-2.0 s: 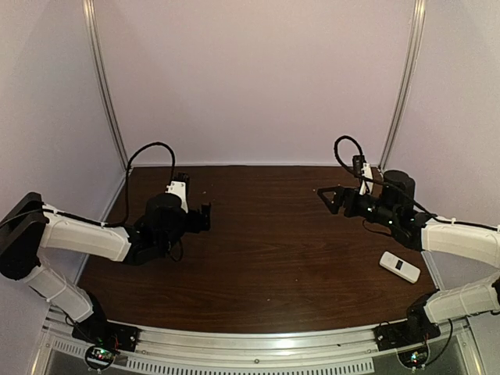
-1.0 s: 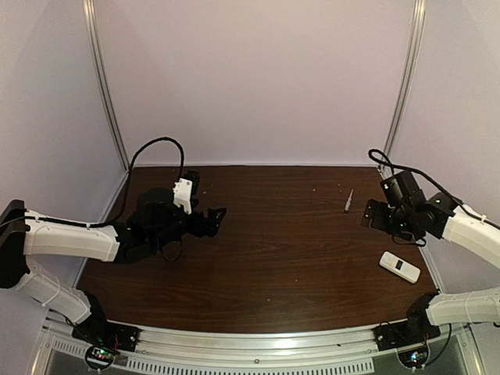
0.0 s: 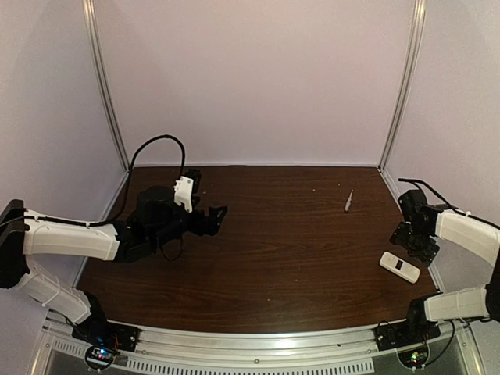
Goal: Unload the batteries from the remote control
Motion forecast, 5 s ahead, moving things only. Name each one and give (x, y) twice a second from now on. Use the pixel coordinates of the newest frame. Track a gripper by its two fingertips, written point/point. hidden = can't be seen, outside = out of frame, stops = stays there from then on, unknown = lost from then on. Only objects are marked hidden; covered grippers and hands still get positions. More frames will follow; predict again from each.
white remote control: (399, 267) (399, 267) (400, 267) (400, 267) (400, 267) (400, 267) (399, 267) (398, 261) (398, 259) stops
white battery cover: (410, 273) (410, 273) (410, 273) (410, 274) (410, 274) (410, 274) (410, 273) (399, 270) (395, 270) stops
right gripper: (391, 241)/(426, 263) (392, 247)/(423, 267) (384, 247)/(406, 266) (371, 247)/(398, 267) (373, 242)/(403, 256) (382, 244)/(417, 260) (381, 247)/(401, 266) (362, 248)/(390, 264) (372, 240)/(410, 258) (381, 246)/(417, 263) (385, 248)/(408, 260)

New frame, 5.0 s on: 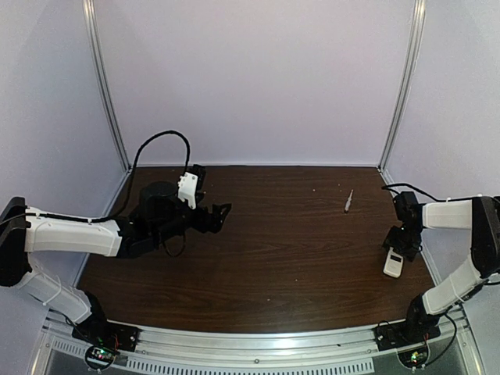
white remote control: (396, 257) (393, 251) (377, 244) (349, 236) (323, 235) (298, 243) (290, 244) (282, 242) (272, 246) (273, 241) (261, 229)
white battery cover: (393, 268) (387, 265) (371, 257) (345, 248) (318, 249) (292, 257) (281, 259) (273, 256) (263, 260) (261, 254) (246, 241)
left gripper: (231, 204)/(205, 195) (231, 205)/(204, 195) (229, 205)/(203, 195) (227, 203)/(200, 193) (231, 209)/(206, 198) (242, 231)/(221, 217) (255, 255)/(237, 235) (267, 268)/(249, 246) (269, 265)/(256, 248) (265, 257)/(257, 249) (249, 244)/(243, 239)
right gripper: (385, 248)/(408, 260) (383, 245)/(401, 255) (370, 233)/(383, 244) (344, 222)/(355, 232) (319, 222)/(330, 233) (297, 226)/(307, 236) (291, 227)/(301, 238) (284, 225)/(294, 236) (276, 228)/(286, 239) (279, 225)/(290, 237) (292, 219)/(301, 238)

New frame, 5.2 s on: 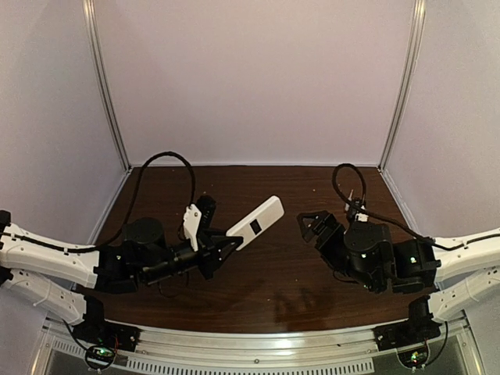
white remote control: (255, 223) (235, 220) (227, 224) (233, 233) (243, 243) (252, 253) (261, 262) (271, 270) (277, 274) (280, 275) (281, 277)
white battery cover: (240, 236) (222, 232) (215, 236) (220, 244) (227, 252) (233, 260) (241, 267) (249, 274) (253, 277) (256, 278) (257, 279)
left gripper: (243, 239)/(237, 234) (225, 235)/(220, 230) (218, 238)/(213, 233) (222, 246)/(217, 241) (229, 254)/(224, 249) (235, 263)/(230, 257) (242, 270)/(237, 264) (249, 277)/(245, 270) (254, 279)/(250, 273) (256, 281)/(252, 275) (257, 283)/(254, 276)
right gripper: (298, 216)/(306, 238) (280, 238)/(291, 261) (291, 240)/(305, 266) (294, 250)/(306, 262) (294, 260)/(304, 258) (295, 271)/(303, 253) (293, 279)/(301, 255) (291, 286)/(300, 257) (288, 292)/(297, 261) (286, 290)/(294, 267) (285, 285)/(290, 273)

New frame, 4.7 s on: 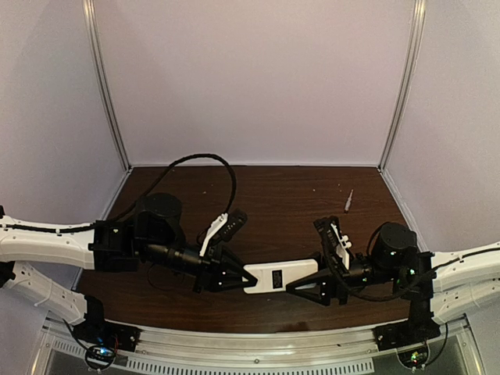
white remote control: (280, 277) (281, 277) (281, 277) (283, 270) (290, 254) (298, 245) stops
white battery cover: (257, 279) (257, 280) (256, 279) (259, 268) (270, 249) (280, 239) stops
left gripper: (257, 282)/(253, 276) (258, 283)/(254, 277) (258, 279)/(253, 267) (257, 276)/(246, 256) (248, 257)/(226, 236) (243, 254)/(217, 233) (252, 256)/(225, 238) (262, 253)/(239, 237) (274, 248)/(254, 234) (280, 243)/(264, 232) (281, 239)/(268, 231)
right gripper: (286, 288)/(293, 270) (284, 283)/(288, 275) (284, 282)/(288, 275) (284, 274)/(287, 268) (289, 258)/(293, 253) (297, 249)/(301, 244) stops

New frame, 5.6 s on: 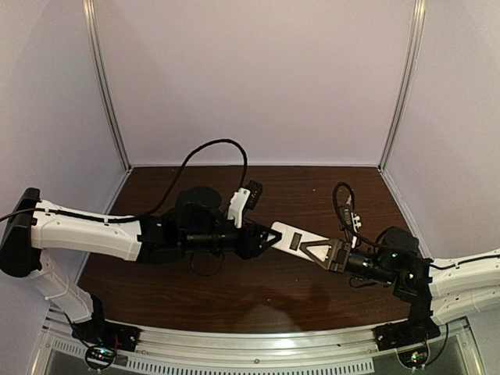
white remote control: (299, 242) (301, 242) (300, 244) (302, 245) (306, 247) (309, 244) stops
white battery cover: (281, 235) (282, 235) (282, 237) (284, 238) (288, 238) (292, 236) stops
left gripper: (282, 235)/(273, 230) (282, 234)/(273, 230) (285, 237)/(275, 233) (287, 241)/(275, 234) (289, 243)/(273, 234) (290, 242)/(271, 231) (295, 238)/(278, 229) (298, 236)/(286, 230) (297, 233)/(289, 230) (291, 230)/(286, 229) (292, 237)/(281, 230)
right gripper: (300, 246)/(304, 241) (301, 246)/(305, 241) (301, 247)/(305, 242) (302, 248)/(306, 244) (306, 249)/(310, 244) (309, 247)/(313, 242) (311, 245)/(315, 241) stops

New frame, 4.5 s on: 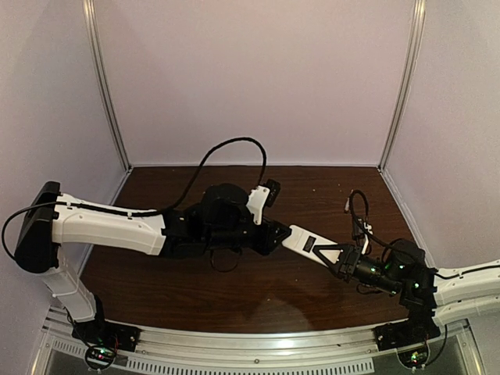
white battery cover: (295, 238) (295, 236) (290, 237) (288, 238) (288, 238) (288, 238) (286, 236) (288, 237) (283, 236) (279, 238) (279, 238)
left gripper: (291, 230)/(286, 229) (292, 237)/(281, 230) (283, 236)/(270, 228) (287, 237)/(278, 230) (289, 243)/(280, 235) (290, 238)/(283, 234) (289, 235)/(283, 232) (290, 237)/(283, 232) (286, 233)/(281, 230) stops

